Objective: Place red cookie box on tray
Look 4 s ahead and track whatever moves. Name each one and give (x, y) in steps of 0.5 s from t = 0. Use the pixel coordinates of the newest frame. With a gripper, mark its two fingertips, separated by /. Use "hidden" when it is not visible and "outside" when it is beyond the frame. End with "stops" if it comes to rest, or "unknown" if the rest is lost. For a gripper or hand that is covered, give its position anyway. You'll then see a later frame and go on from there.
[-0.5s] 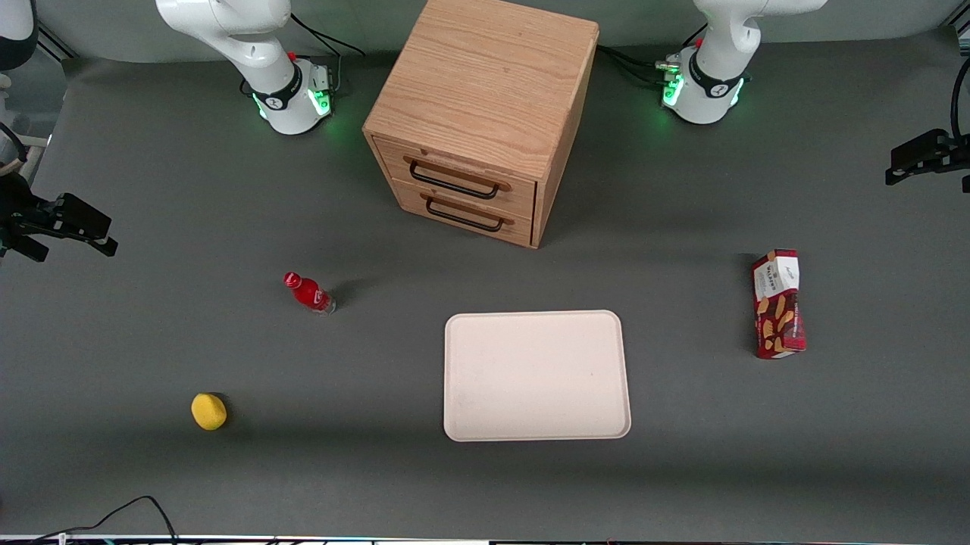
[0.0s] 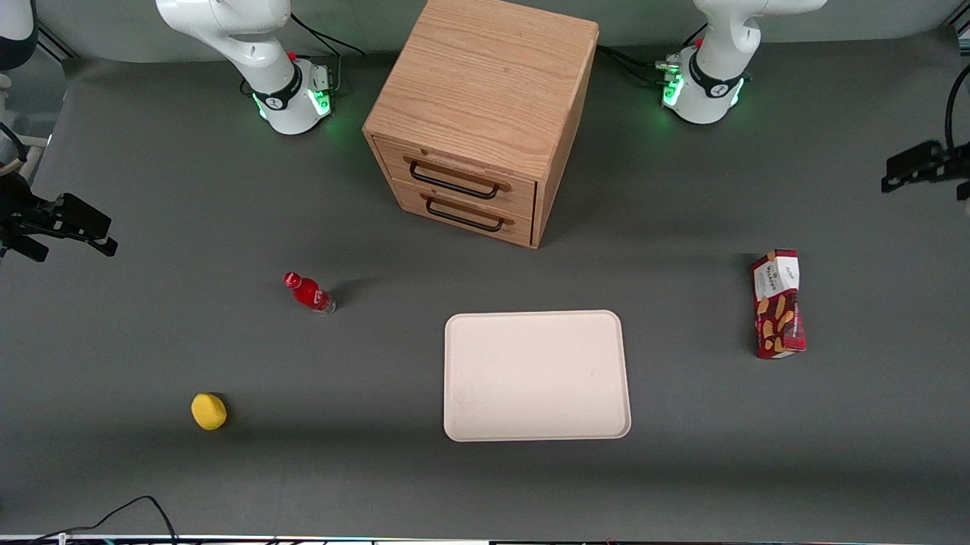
red cookie box: (778, 304) (778, 304) (778, 304) (783, 298) (801, 273) (685, 296) (621, 357) (612, 374) (612, 374)
gripper: (884, 188)/(955, 195) (803, 281)/(854, 293) (770, 305)/(798, 313) (784, 309)/(786, 309) (818, 280)/(821, 281) (678, 286)/(680, 286) (616, 371)/(618, 371) (617, 368)/(642, 369) (729, 280)/(790, 289)

